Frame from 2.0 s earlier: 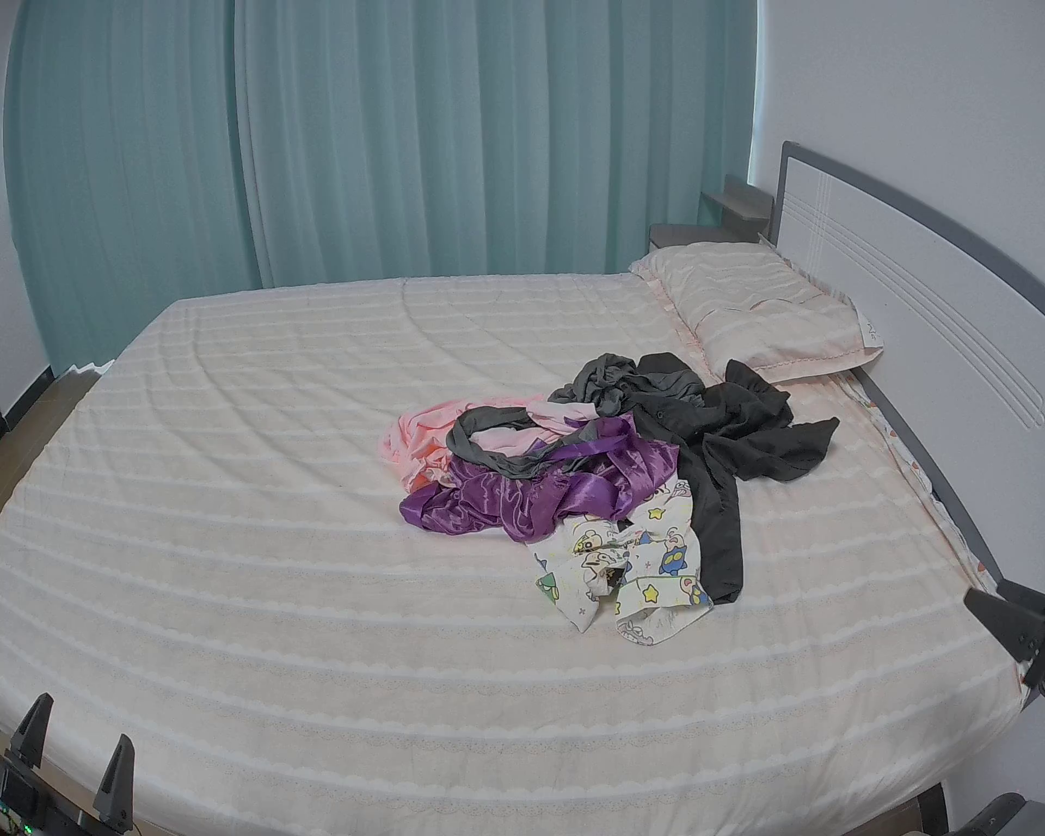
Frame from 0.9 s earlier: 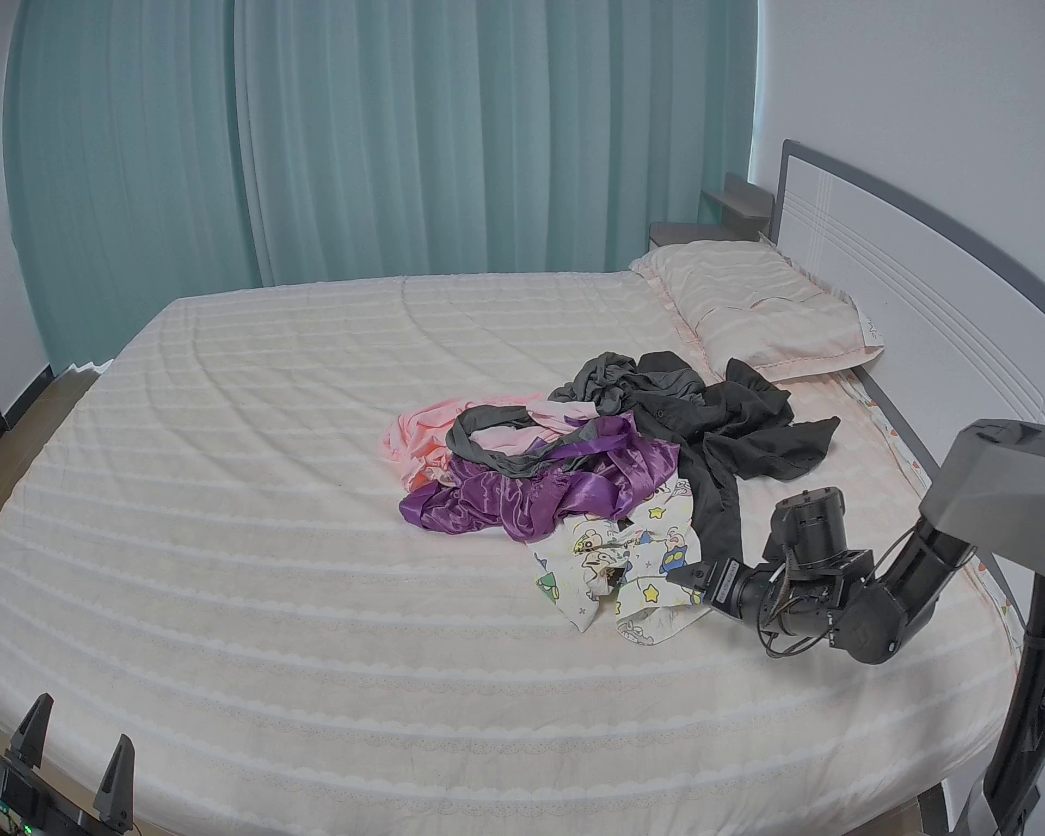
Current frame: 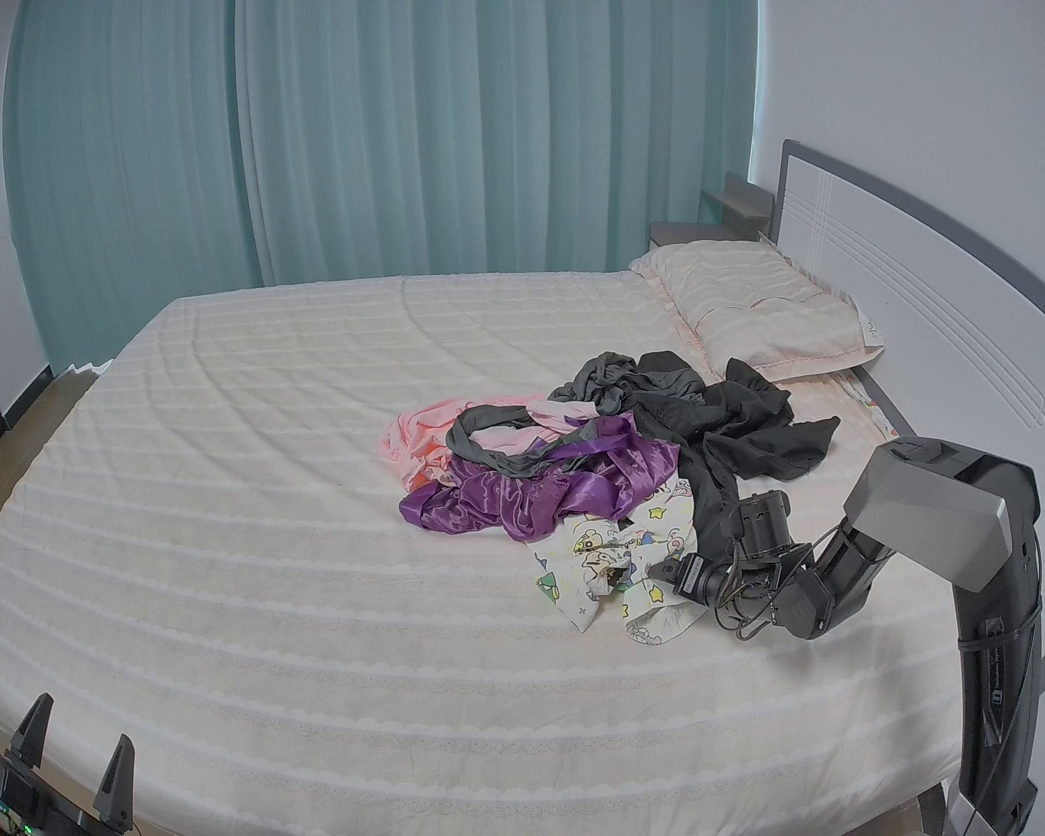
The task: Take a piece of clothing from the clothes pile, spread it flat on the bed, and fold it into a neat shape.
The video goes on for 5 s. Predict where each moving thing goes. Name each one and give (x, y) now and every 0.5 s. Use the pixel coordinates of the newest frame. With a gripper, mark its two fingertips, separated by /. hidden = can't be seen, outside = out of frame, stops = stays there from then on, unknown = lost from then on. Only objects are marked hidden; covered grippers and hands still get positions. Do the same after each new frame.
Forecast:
white cartoon-print pajama shirt: (624, 558) (623, 558) (620, 559) (619, 560) (628, 563) (652, 581) (685, 625) (702, 625) (710, 608) (718, 592) (724, 578)
purple satin garment: (545, 487) (545, 487) (545, 487) (545, 487) (547, 490) (551, 501) (552, 511) stops
robot's left gripper: (50, 697)/(124, 736) (50, 697)/(124, 736) (50, 697)/(124, 736) (50, 697)/(124, 736) (50, 697)/(124, 736) (50, 697)/(124, 736) (48, 691)/(124, 736) (52, 590)/(118, 651) (253, 563)/(330, 604) (463, 624)/(550, 652) (525, 625)/(609, 636)
robot's right gripper: (654, 571)/(711, 597) (669, 586)/(726, 608) (633, 579)/(689, 600) (655, 593)/(657, 594) (677, 610)/(680, 611) (714, 607)/(717, 608) (790, 620)/(791, 620) (806, 587)/(807, 587) (793, 533)/(793, 534) (828, 455)/(826, 457) (838, 440)/(837, 442)

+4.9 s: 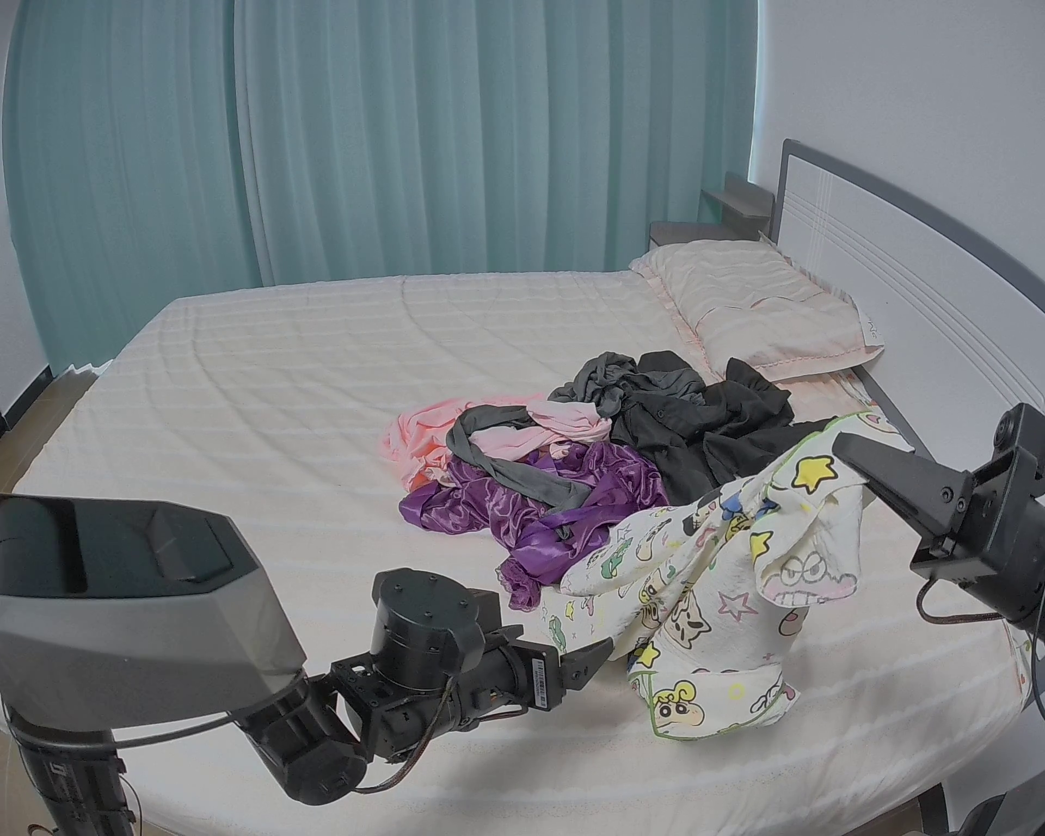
white cartoon-print pajama shirt: (725, 578) (720, 576) (717, 575) (714, 573) (715, 550) (699, 563) (683, 575) (648, 516) (627, 546) (622, 602) (619, 598)
purple satin garment: (547, 511) (547, 511) (547, 511) (547, 511) (547, 511) (547, 511) (547, 511) hidden (544, 505) (544, 501) (545, 487)
robot's left gripper: (519, 628)/(604, 640) (534, 613)/(615, 615) (539, 632)/(619, 633) (546, 624)/(622, 617) (538, 626)/(610, 618) (554, 631)/(565, 630) (488, 586)/(491, 585) (393, 441)/(395, 439) (369, 444)/(372, 442) (407, 519)/(410, 518) (412, 527)/(414, 525)
robot's right gripper: (841, 441)/(840, 444) (823, 420)/(822, 423) (810, 421)/(810, 424) (804, 417)/(803, 420) (815, 370)/(814, 373) (826, 358)/(825, 361) (825, 402)/(825, 405) (804, 281)/(804, 285) (774, 398)/(774, 401) (739, 467)/(740, 470) (738, 472)/(738, 475)

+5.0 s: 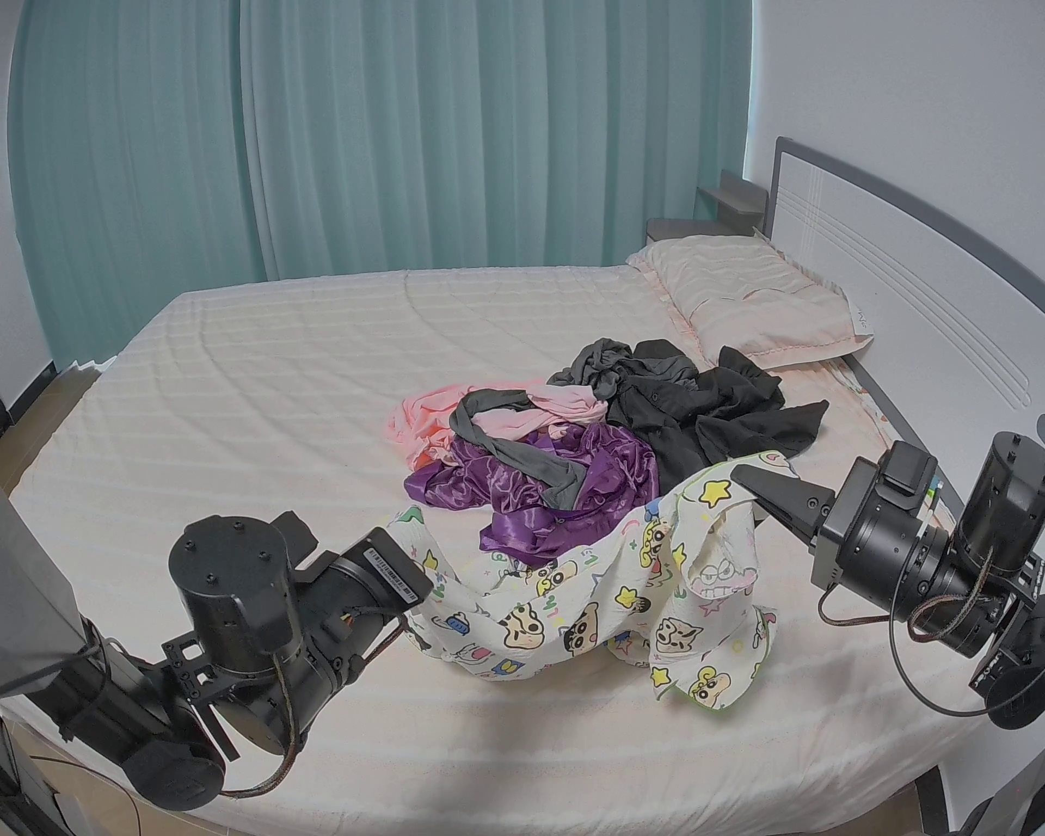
white cartoon-print pajama shirt: (619, 598) (619, 594) (627, 580) (631, 584) (636, 588) (639, 593) (641, 599) (642, 604) (637, 599) (622, 578) (606, 555)
purple satin garment: (545, 487) (549, 482) (596, 480) (653, 481) (710, 481) (762, 481) (807, 479) (852, 476) (877, 469) (875, 452) (874, 442)
robot's left gripper: (412, 527)/(414, 525) (399, 532)/(402, 530) (378, 512)/(381, 510) (370, 502)/(373, 500) (370, 501)/(373, 499) (374, 506)/(377, 504) (378, 512)/(381, 510) (382, 520)/(385, 518) (386, 526)/(389, 524) (375, 508)/(378, 506) (293, 466)/(296, 464)
robot's right gripper: (738, 472)/(738, 475) (739, 470)/(740, 473) (745, 437)/(746, 440) (739, 435)/(739, 438) (736, 426)/(736, 429) (730, 427)/(731, 430) (729, 426)/(730, 429) (725, 436)/(726, 439) (731, 436)/(731, 439) (767, 438)/(768, 441) (897, 361)/(895, 364)

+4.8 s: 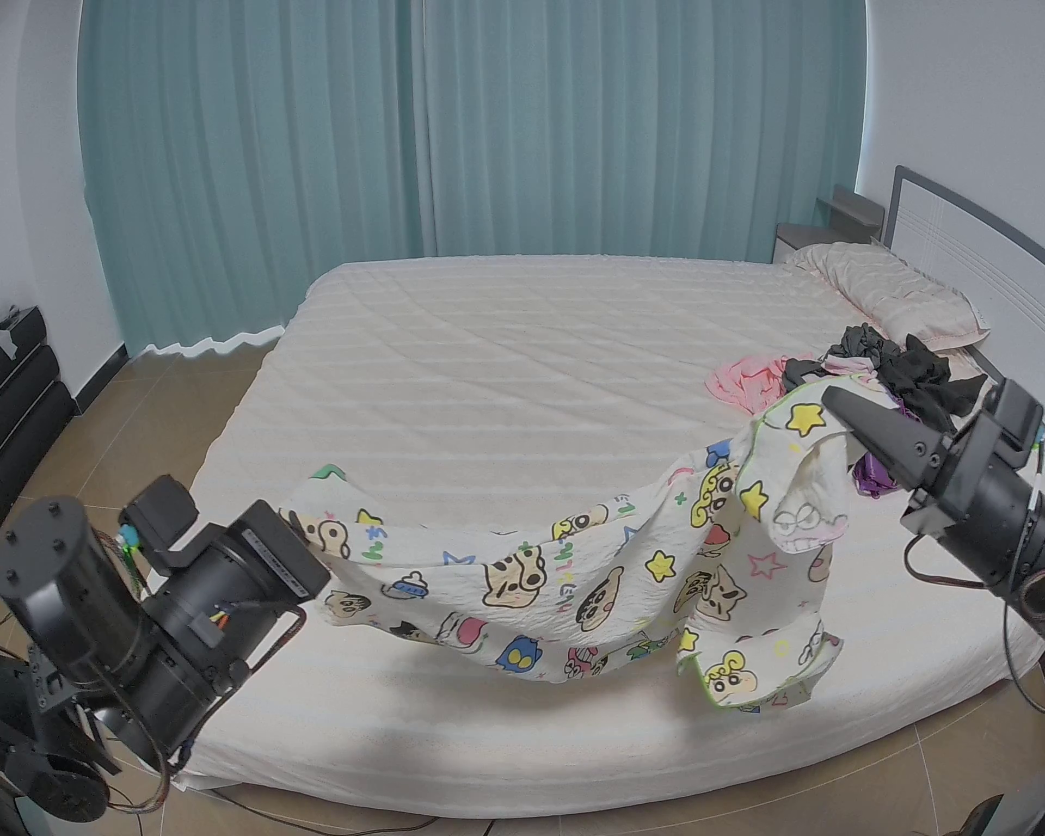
white cartoon-print pajama shirt: (612, 565) (596, 540) (580, 514) (560, 526) (540, 563) (540, 590) (540, 610) (539, 624) stops
purple satin garment: (874, 442) hidden hidden (866, 449) (867, 470) (882, 483) stops
robot's left gripper: (333, 481)/(336, 479) (235, 404)/(237, 401) (220, 365)/(222, 362) (306, 373)/(309, 370) (365, 413)/(367, 411) (386, 440)/(388, 438) (384, 453)/(396, 444) (323, 471)/(371, 427) (295, 480)/(339, 431) (297, 542)/(341, 478) (304, 589)/(340, 512)
robot's right gripper: (831, 393)/(831, 396) (982, 258)/(980, 262) (918, 184)/(917, 188) (777, 249)/(779, 252) (735, 324)/(737, 326) (714, 365)/(716, 367) (691, 384)/(700, 392) (672, 364)/(710, 411) (713, 434)/(754, 479) (739, 494)/(781, 536) (703, 530)/(739, 561)

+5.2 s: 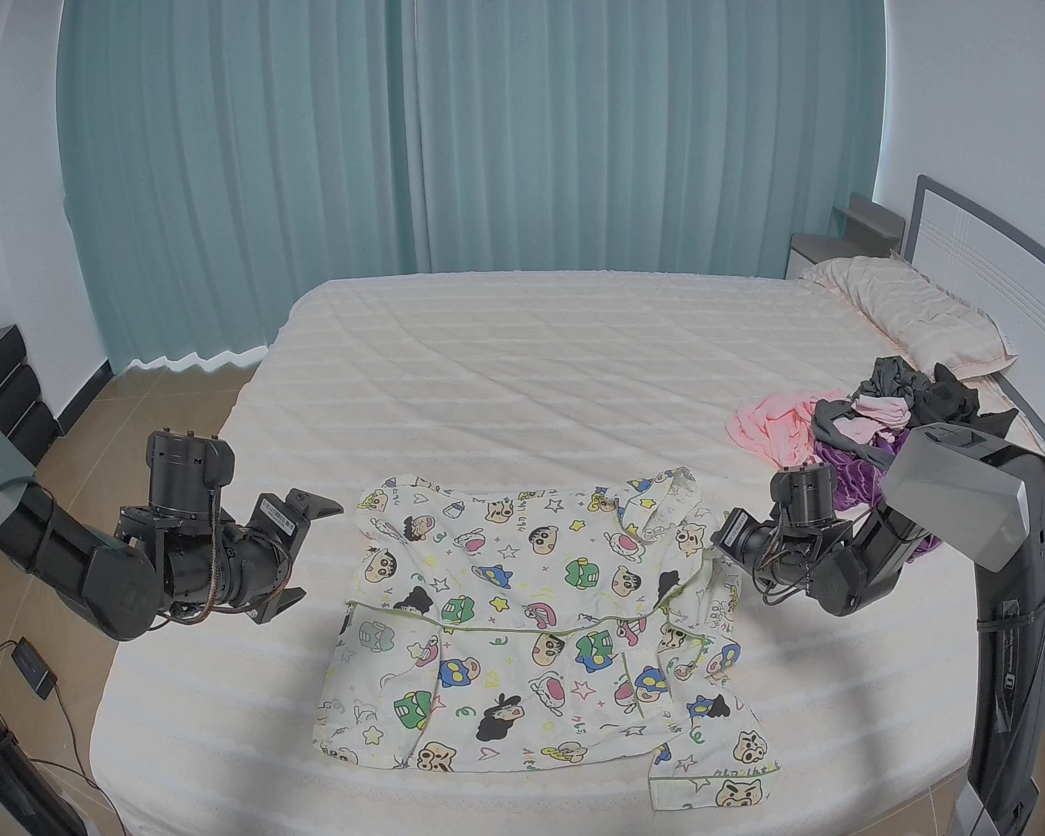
white cartoon-print pajama shirt: (537, 630) (537, 628) (537, 627) (537, 627) (537, 627) (537, 627) (538, 627) (544, 627) (562, 626) (577, 625) (581, 625)
robot's left gripper: (304, 589)/(339, 511) (306, 596)/(341, 520) (322, 616)/(359, 544) (338, 632)/(373, 561) (344, 650)/(380, 581) (350, 658)/(387, 590) (350, 659)/(387, 591) (350, 659)/(387, 591) (350, 661)/(387, 594) (352, 668)/(392, 601) (372, 694)/(424, 637)
robot's right gripper: (714, 538)/(722, 544) (706, 502)/(708, 504) (668, 490)/(696, 515) (679, 463)/(721, 511) (724, 544)/(774, 576) (722, 588)/(775, 610) (732, 598)/(740, 601) (752, 593)/(755, 593) (808, 587)/(810, 588) (830, 568)/(832, 569) (813, 547)/(861, 571)

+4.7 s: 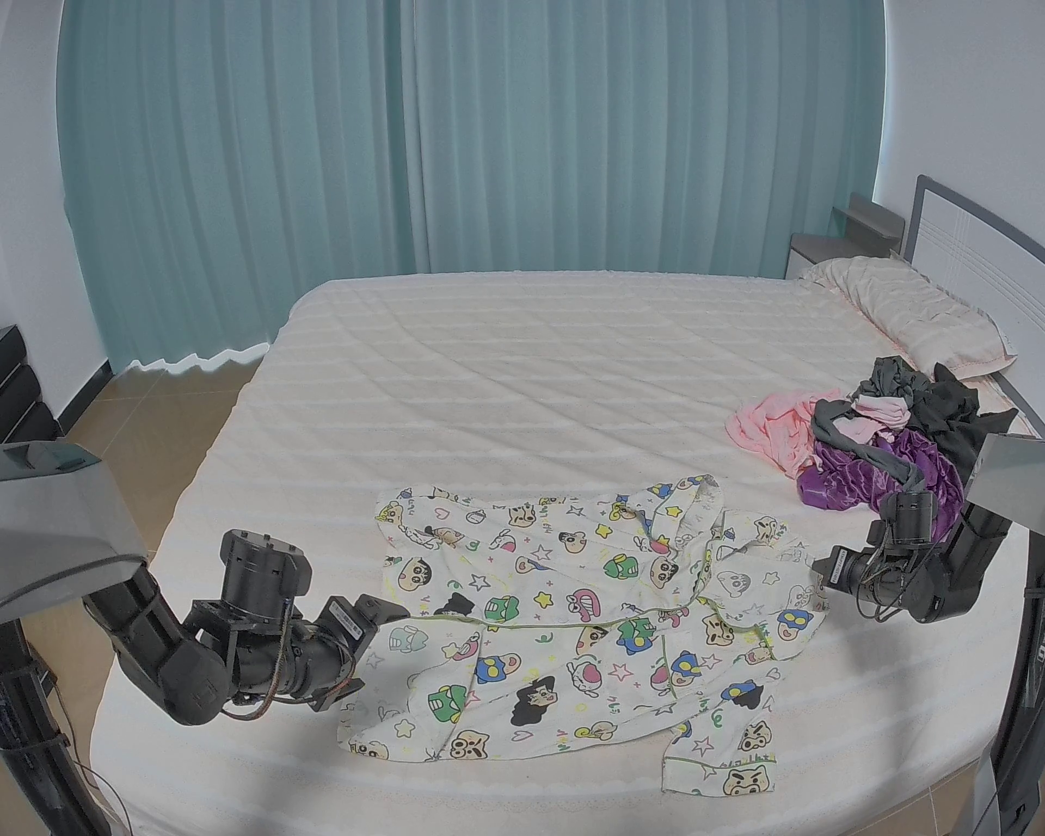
robot's left gripper: (362, 679)/(405, 615) (380, 699)/(439, 647) (389, 712)/(459, 675) (406, 719)/(473, 688) (418, 689)/(421, 688) (385, 628)/(388, 626) (371, 608)/(373, 607) (339, 622)/(386, 583) (349, 581)/(398, 533) (373, 585)/(432, 560) (395, 580)/(398, 579)
robot's right gripper: (816, 565)/(843, 575) (810, 562)/(858, 590) (792, 569)/(835, 603) (791, 582)/(834, 615) (786, 587)/(830, 618) (786, 587)/(830, 618) (786, 589)/(830, 620) (785, 592)/(829, 622) (782, 594)/(826, 624) stops

